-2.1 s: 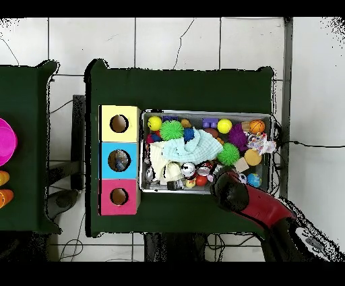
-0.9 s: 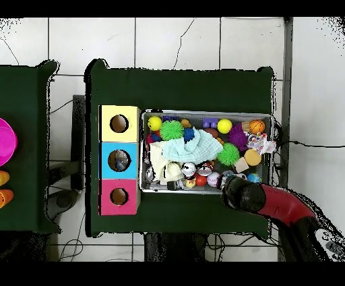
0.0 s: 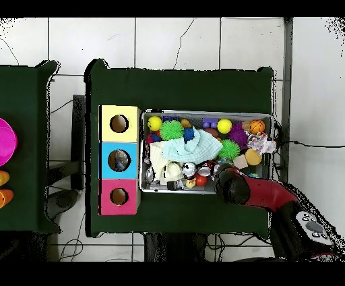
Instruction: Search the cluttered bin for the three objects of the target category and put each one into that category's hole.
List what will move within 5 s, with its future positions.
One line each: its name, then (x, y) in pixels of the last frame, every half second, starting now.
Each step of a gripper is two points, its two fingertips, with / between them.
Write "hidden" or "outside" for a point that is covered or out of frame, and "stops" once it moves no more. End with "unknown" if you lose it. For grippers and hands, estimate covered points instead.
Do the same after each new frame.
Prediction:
gripper: (219, 163)/(228, 165) (219, 164)/(228, 166) (219, 164)/(228, 166) (224, 166)/(224, 166) (230, 165)/(230, 165) (234, 163)/(234, 163) (235, 157)/(235, 157) (229, 157)/(239, 161) (229, 159)/(239, 163) (226, 162)/(236, 166) (220, 167)/(229, 170)

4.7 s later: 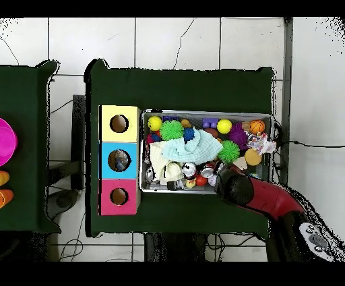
gripper: (224, 164)/(234, 167) (219, 166)/(228, 169) (219, 158)/(229, 161) (219, 157)/(229, 161) (220, 156)/(229, 159) (221, 156)/(228, 159) (222, 156)/(228, 159) (223, 165)/(223, 165) (222, 165)/(222, 165) (232, 158)/(234, 159) (230, 156)/(240, 161)

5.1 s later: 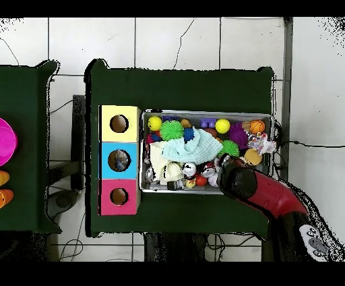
gripper: (230, 156)/(240, 161) (226, 155)/(235, 160) (217, 157)/(225, 162) (218, 156)/(227, 161) (220, 155)/(228, 159) (219, 154)/(228, 159) (215, 153)/(224, 158) (214, 155)/(223, 159) (217, 156)/(227, 159) (225, 161)/(234, 165) (224, 162)/(234, 165)

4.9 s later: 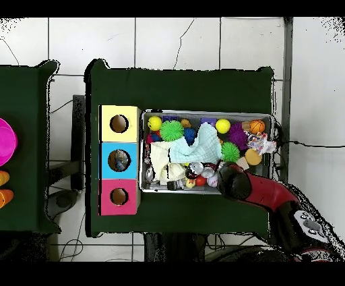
gripper: (224, 162)/(234, 165) (225, 162)/(234, 165) (225, 165)/(235, 168) (225, 166)/(234, 169) (225, 167)/(234, 170) (226, 168)/(235, 172) (224, 165)/(233, 170) (224, 169)/(232, 175) (227, 172)/(230, 174) (228, 172)/(231, 174) (228, 175)/(230, 177)

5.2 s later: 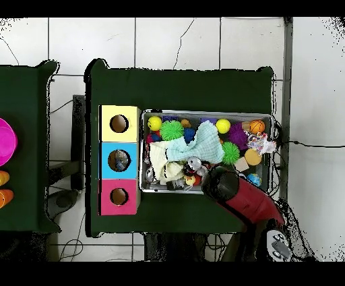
gripper: (226, 175)/(228, 177) (222, 171)/(224, 172) (203, 164)/(205, 165) (184, 164)/(186, 165) (165, 165)/(167, 166) (153, 162)/(154, 164) (146, 154)/(148, 156) (138, 145)/(139, 147) (136, 147)/(138, 149) (138, 143)/(139, 145) (139, 145)/(139, 145)

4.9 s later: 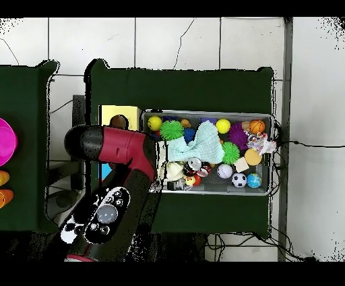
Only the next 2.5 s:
gripper: (139, 145)/(139, 145) (139, 146)/(139, 146) (158, 139)/(158, 139) (215, 139)/(215, 139) (238, 156)/(238, 156) (223, 155)/(223, 155)

